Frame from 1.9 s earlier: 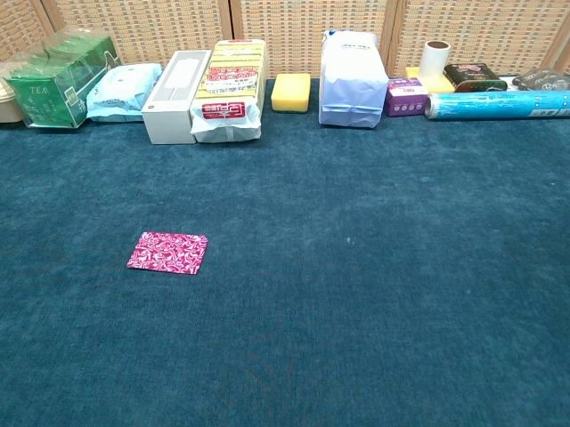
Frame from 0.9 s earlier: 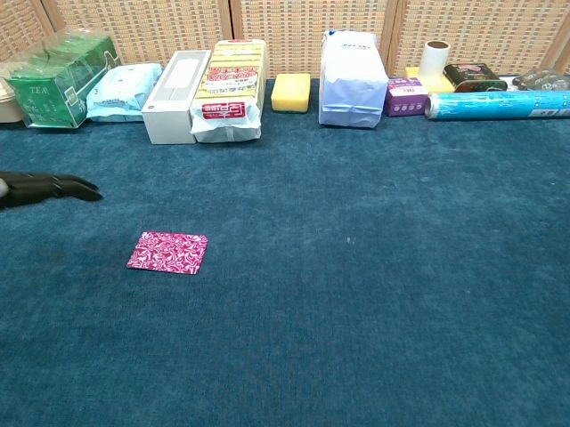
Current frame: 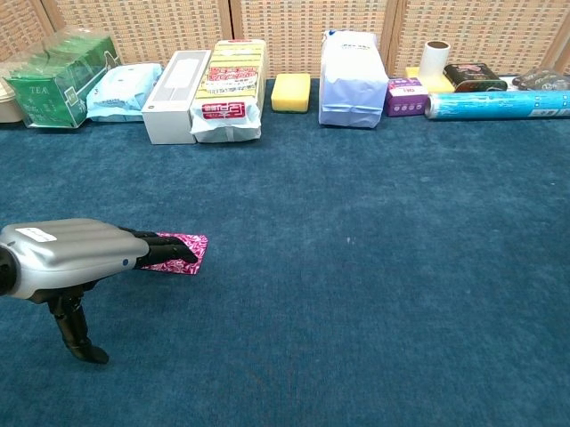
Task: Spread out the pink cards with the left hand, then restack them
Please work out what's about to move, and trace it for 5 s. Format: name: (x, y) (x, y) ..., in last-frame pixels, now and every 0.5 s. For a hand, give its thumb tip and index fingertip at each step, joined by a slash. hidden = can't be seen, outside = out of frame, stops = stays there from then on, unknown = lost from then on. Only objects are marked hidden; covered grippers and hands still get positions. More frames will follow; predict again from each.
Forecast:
pink patterned card: (167, 253) (156, 248) (105, 235) (62, 230) stops
pink patterned card: (167, 253) (160, 250) (136, 242) (136, 242) (136, 242) (136, 242) (136, 242) (136, 242) (138, 238) (142, 218) (142, 205)
left robot hand: (107, 359)/(197, 260) (99, 351)/(183, 259) (54, 332)/(133, 241) (16, 315)/(93, 224) (19, 313)/(107, 214) (63, 342)/(154, 242) (81, 320)/(158, 232) (85, 310)/(161, 222) (79, 334)/(162, 244) (96, 304)/(167, 222) (109, 274)/(170, 194)

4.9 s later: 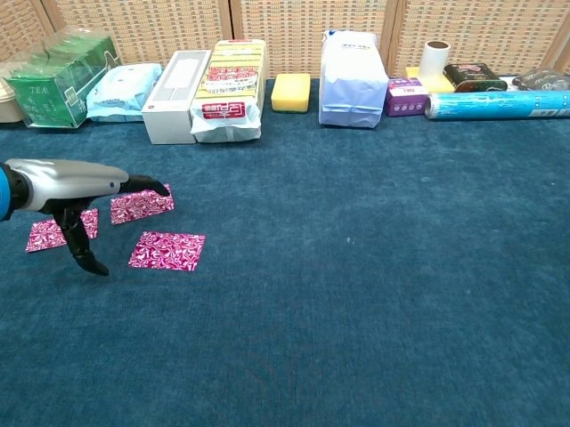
pink patterned card: (167, 252) (167, 252) (167, 252) (167, 252) (167, 253) (164, 254) (145, 224) (121, 196) (121, 193) (129, 197) (130, 200)
left robot hand: (107, 273)/(168, 194) (116, 279)/(177, 195) (132, 284)/(186, 205) (144, 283)/(188, 217) (148, 278)/(181, 227) (149, 274)/(173, 234) (133, 243)/(153, 205) (114, 213)/(126, 180) (118, 208)/(124, 179) (126, 211)/(131, 183) (129, 214)/(131, 185)

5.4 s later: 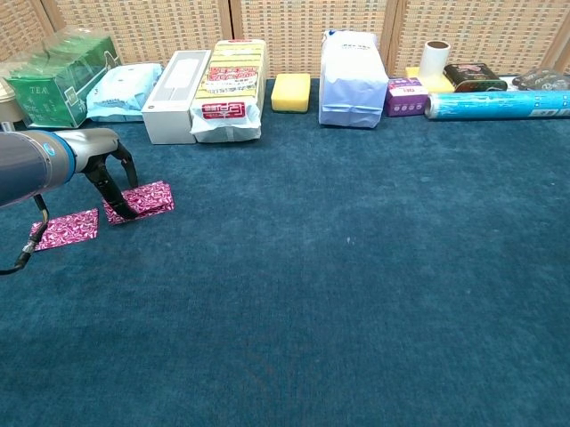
pink patterned card: (62, 230) (62, 230) (62, 230) (62, 230) (62, 230) (62, 230) (61, 233) (61, 234) (55, 237) (52, 237) (65, 208)
left robot hand: (135, 216)/(134, 187) (131, 217)/(134, 181) (121, 217)/(129, 172) (92, 226)/(103, 176) (72, 241)/(85, 189) (74, 252)/(86, 202) (75, 254)/(79, 213) (75, 254)/(77, 215) (65, 254)/(72, 218) (58, 253)/(67, 219) (70, 223)/(79, 190)

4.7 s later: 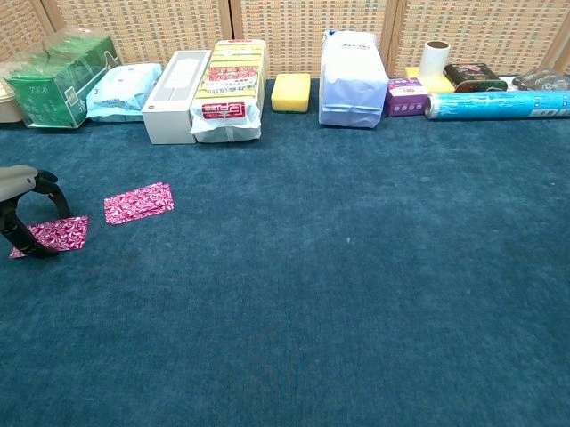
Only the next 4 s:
pink patterned card: (51, 237) (74, 189) (114, 186) (127, 192) (136, 197) stops
left robot hand: (57, 252)/(66, 218) (79, 204)/(88, 171) (121, 198)/(124, 169) (132, 203)/(135, 175) (143, 205)/(146, 178) (147, 201)/(147, 174) (134, 204)/(136, 169) (140, 180)/(126, 135) (50, 178)/(67, 81)

